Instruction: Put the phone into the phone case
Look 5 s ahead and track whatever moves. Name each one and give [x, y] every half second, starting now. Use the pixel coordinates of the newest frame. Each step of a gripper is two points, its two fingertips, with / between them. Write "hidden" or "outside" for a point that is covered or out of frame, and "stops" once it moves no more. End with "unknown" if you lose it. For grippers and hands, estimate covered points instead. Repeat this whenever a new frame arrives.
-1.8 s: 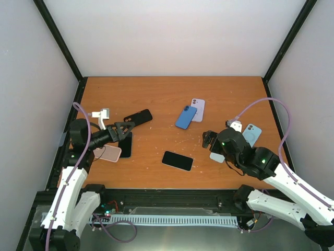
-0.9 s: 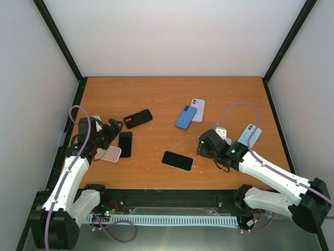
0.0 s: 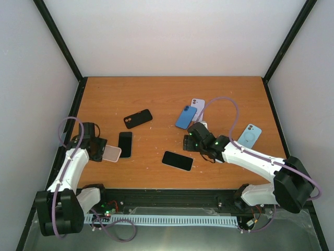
pink phone case: [107, 153] [107, 153] [106, 152] [123, 131] [143, 137] [152, 144] stops
dark-edged black phone: [125, 145] [125, 145] [125, 145] [125, 145] [125, 145] [125, 145] [125, 145] [125, 145] [126, 145] [131, 145] [133, 145]
robot's left gripper: [99, 155]/[102, 144] [104, 163]/[106, 156] [105, 159]/[105, 159] [114, 137]/[114, 137] [144, 140]/[144, 140] [145, 146]/[146, 146] [129, 144]/[144, 142] [117, 143]/[134, 138] [118, 145]/[135, 140] [124, 145]/[140, 142] [124, 144]/[140, 141]
robot's right gripper: [184, 141]/[199, 142] [186, 142]/[200, 143] [186, 141]/[201, 142] [191, 143]/[206, 145] [195, 141]/[210, 144] [196, 142]/[211, 145] [197, 142]/[212, 145] [199, 141]/[214, 144] stops

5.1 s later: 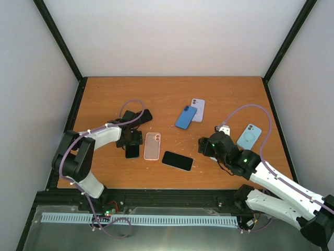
dark-edged black phone: [133, 145] [134, 145] [146, 143] [153, 142] [153, 145] stops
robot's left gripper: [125, 143]/[140, 141] [128, 143]/[141, 142] [142, 141]/[154, 139] [149, 140]/[160, 138] [147, 143]/[159, 140] [144, 138]/[156, 134] [138, 141]/[146, 137] [141, 142]/[148, 139] [144, 145]/[148, 142] stops
robot's right gripper: [200, 140]/[215, 143] [199, 141]/[214, 144] [198, 141]/[213, 144] [197, 141]/[213, 145] [197, 141]/[212, 145] [194, 142]/[207, 145] [176, 143]/[182, 144] [160, 143]/[164, 144] [158, 143]/[160, 144] stops

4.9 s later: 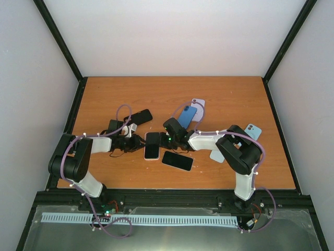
pink phone case: [152, 146] [153, 146] [153, 146] [152, 146] [152, 146] [149, 145] [149, 145] [148, 146] [149, 147] [153, 135] [154, 130]
dark-edged black phone: [152, 146] [153, 146] [153, 146] [152, 146] [152, 145] [148, 144] [148, 144] [148, 145] [149, 147] [152, 135] [154, 130]
robot's left gripper: [145, 146]/[148, 144] [146, 147]/[148, 145] [146, 146]/[149, 144] [145, 147]/[149, 145] [146, 150]/[148, 148] [143, 150]/[148, 148] [143, 151]/[147, 148] [143, 151]/[147, 148] [143, 152]/[148, 149] [145, 143]/[151, 140] [150, 136]/[150, 136]
robot's right gripper: [156, 143]/[159, 143] [156, 142]/[159, 143] [154, 140]/[161, 141] [152, 144]/[160, 146] [149, 142]/[158, 146] [147, 139]/[154, 144] [146, 143]/[152, 146] [150, 148]/[151, 149] [150, 151]/[151, 151] [156, 142]/[157, 142] [157, 136]/[158, 136]

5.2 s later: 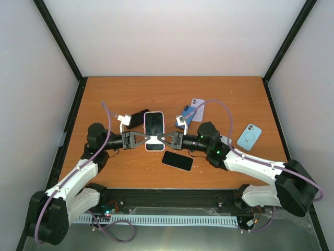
pink phone case: [154, 131] [159, 141] [161, 142] [162, 141] [161, 137] [160, 132] [160, 131] [161, 135] [162, 140] stops
dark-edged black phone: [154, 131] [159, 141] [161, 142] [162, 141] [161, 137] [160, 132] [160, 131] [161, 135] [162, 140] stops
robot's left gripper: [150, 137]/[150, 137] [153, 145]/[153, 146] [154, 145]/[154, 146] [155, 144]/[155, 144] [154, 134]/[154, 134] [154, 133]/[154, 133] [155, 135]/[155, 135] [156, 141]/[156, 141] [156, 143]/[156, 144] stops
robot's right gripper: [158, 138]/[159, 137] [162, 134]/[166, 133] [170, 128]/[170, 128] [170, 131]/[174, 131] [166, 142]/[170, 143] [166, 141]/[167, 142] [166, 143]/[168, 144] [169, 131]/[174, 132] [172, 127]/[172, 127] [174, 129]/[177, 130] [175, 130]/[186, 132]

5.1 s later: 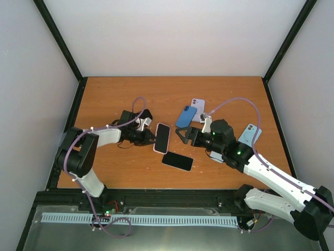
silver-edged black phone: [177, 161] [172, 160] [172, 160] [172, 160] [172, 160] [172, 160] [172, 160] [172, 161] [179, 166] [184, 165] [184, 162]
black phone case: [138, 119] [138, 119] [138, 119] [138, 119] [138, 119] [138, 119] [138, 119] [138, 120] [129, 128] [121, 134] [121, 134]
robot's left gripper: [157, 141]/[158, 141] [153, 136]/[157, 134] [145, 133]/[157, 128] [136, 136]/[149, 130] [116, 115]/[130, 106] [124, 107]/[136, 100] [133, 109]/[142, 102] [138, 111]/[147, 104] [132, 122]/[142, 116] [130, 133]/[141, 127] [111, 130]/[122, 122]
robot's right gripper: [176, 130]/[188, 133] [178, 133]/[191, 134] [183, 140]/[193, 142] [179, 151]/[190, 152] [164, 157]/[179, 152] [163, 162]/[178, 154] [164, 163]/[177, 154] [163, 164]/[175, 156] [173, 169]/[185, 162] [177, 166]/[189, 160] [178, 162]/[191, 157]

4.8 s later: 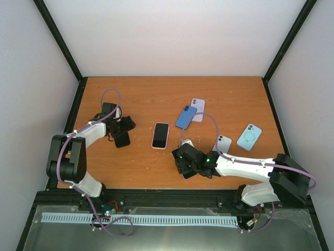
silver-edged black phone: [184, 163] [184, 160] [184, 159] [184, 159] [187, 157] [188, 160] [186, 158] [178, 155] stops
black phone case: [121, 134] [121, 134] [122, 134] [131, 135] [154, 145] [167, 152] [175, 156] stops
robot's left gripper: [122, 131]/[134, 125] [109, 131]/[120, 123] [111, 135]/[119, 129] [121, 135]/[122, 135] [148, 143]/[148, 143] [167, 153]/[169, 153] [155, 149]/[166, 143] [147, 145]/[160, 138] [145, 148]/[158, 142] [145, 149]/[157, 143] [147, 154]/[160, 147]
robot's right gripper: [177, 163]/[190, 158] [177, 160]/[190, 155] [177, 160]/[189, 155] [177, 159]/[190, 155] [180, 156]/[193, 154] [186, 157]/[199, 157] [180, 155]/[193, 157] [172, 151]/[184, 154] [169, 152]/[182, 155] [169, 151]/[181, 154] [167, 149]/[182, 153]

